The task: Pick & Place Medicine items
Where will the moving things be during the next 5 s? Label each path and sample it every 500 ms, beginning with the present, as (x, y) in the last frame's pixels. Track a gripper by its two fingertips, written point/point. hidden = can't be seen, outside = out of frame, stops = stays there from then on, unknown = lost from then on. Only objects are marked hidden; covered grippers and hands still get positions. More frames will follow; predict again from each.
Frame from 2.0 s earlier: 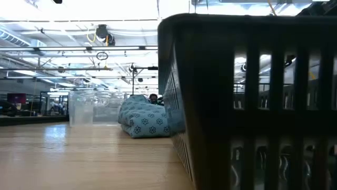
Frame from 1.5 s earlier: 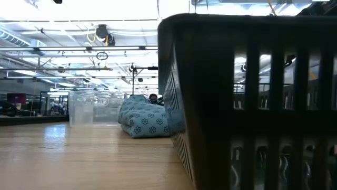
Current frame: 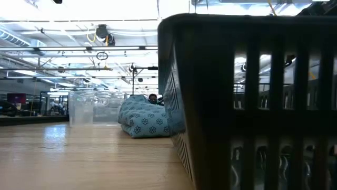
blue floral folded cloth: (148, 117) (148, 117) (148, 117) (148, 117) (148, 117) (148, 117) (148, 117) (148, 117) (148, 117) (152, 117) (161, 116)
robot's left gripper: outside outside outside outside outside (91, 7)/(88, 3) (78, 14)/(76, 12) (80, 12)/(78, 9) (80, 16)/(78, 13) stops
robot's right gripper: (266, 65)/(266, 65) (266, 65)/(266, 65) (266, 65)/(266, 65) (266, 65)/(266, 65) (266, 63)/(266, 63) (263, 46)/(263, 46) (261, 17)/(260, 19) (200, 15)/(196, 28) (191, 92)/(180, 94) (201, 147)/(187, 140) (205, 159)/(202, 158)

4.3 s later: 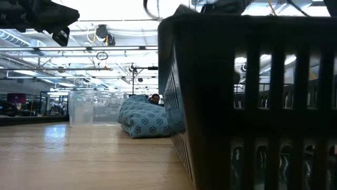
blue floral folded cloth: (148, 117) (157, 116) (166, 115) (179, 92) (196, 54) (215, 37) (238, 48) (254, 69) hidden hidden hidden
robot's right gripper: (191, 127)/(179, 123) (209, 161)/(198, 155) (200, 151)/(200, 151) (188, 76)/(188, 76) (197, 31)/(197, 31) (213, 5)/(213, 5) (230, 34)/(230, 34) (238, 73)/(238, 73) (252, 85)/(252, 85) (247, 100)/(247, 99) (242, 82)/(244, 79)

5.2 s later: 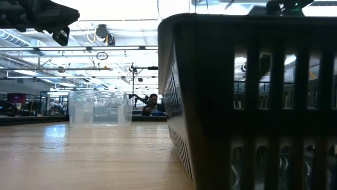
robot's left gripper: (80, 16)/(78, 13) (82, 18)/(80, 15) (82, 20)/(80, 18) (82, 20)/(80, 18) (82, 20)/(80, 18) (82, 20)/(80, 18) (82, 18)/(80, 15) (87, 24)/(86, 21) (97, 39)/(96, 33) (108, 51)/(105, 39) (109, 45)/(106, 31)
robot's right gripper: (259, 85)/(259, 83) (268, 106)/(268, 105) (261, 109)/(261, 108) (235, 85)/(236, 85) (233, 114)/(234, 114) (230, 93)/(231, 93) (237, 35)/(236, 36) outside/(242, 11) (323, 62)/(298, 67) outside outside

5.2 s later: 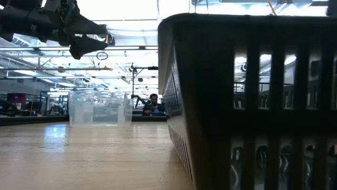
pink bottle: hidden hidden hidden (183, 15) (181, 16) (150, 17) (107, 62) (103, 84) (94, 105) stops
robot's left gripper: (109, 45)/(106, 31) (118, 28)/(115, 12) (150, 19)/(148, 3) (188, 8)/outside (194, 3)/outside (159, 9)/(161, 6) (119, 56)/(122, 56) (116, 78)/(120, 78) (112, 81)/(122, 83) (113, 71)/(123, 69) (77, 80)/(88, 83)
robot's right gripper: outside (220, 71)/(219, 71) (181, 38)/(182, 39) (178, 41)/(179, 42) (178, 40)/(178, 41) (190, 24)/(191, 31) (211, 11)/(210, 20) (209, 17)/(208, 24) (210, 19)/(208, 26) stops

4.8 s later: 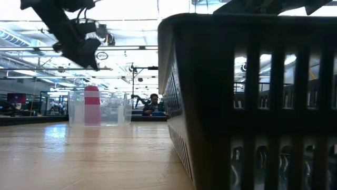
pink bottle: (92, 106) (98, 106) (107, 108) (111, 109) stops
black oblong pack: hidden hidden hidden hidden hidden hidden hidden (203, 13) (200, 13) (194, 13) (190, 12)
robot's left gripper: (88, 69)/(98, 71) (89, 86)/(100, 88) (108, 78)/(116, 79) (109, 77)/(117, 78) (116, 71)/(126, 69) (117, 71)/(126, 68) (123, 67)/(132, 63) (146, 39)/(149, 29) (171, 11)/outside (196, 3)/outside outside
robot's right gripper: (211, 21)/(210, 28) (211, 21)/(210, 27) (230, 16)/(224, 24) outside/(325, 67) outside outside (333, 108)/(320, 109) (205, 32)/(207, 35) (186, 27)/(187, 30) (182, 31)/(183, 34) (182, 33)/(183, 35)

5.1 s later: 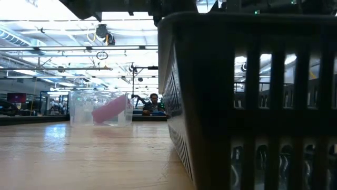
black oblong pack: (190, 12) (190, 21) (189, 15) (191, 8) (186, 7) (182, 6) (182, 5) (156, 23) (121, 68) (110, 98) (108, 99)
robot's left gripper: (196, 1)/outside (148, 17)/(151, 13) (146, 19)/(146, 14) (171, 16)/outside (174, 8)/outside (174, 10)/outside (175, 2)/outside (154, 10)/(155, 8) (111, 65)/(112, 64) (104, 91)/(105, 90) (101, 94)/(107, 90)
robot's right gripper: (182, 33)/(184, 35) (201, 29)/(202, 33) (199, 23)/(200, 29) (200, 21)/(199, 27) (199, 19)/(199, 25) (190, 18)/(190, 24) (190, 18)/(190, 25) outside/(212, 7) (221, 1)/(218, 12) (217, 3)/(215, 14) (217, 3)/(215, 14)

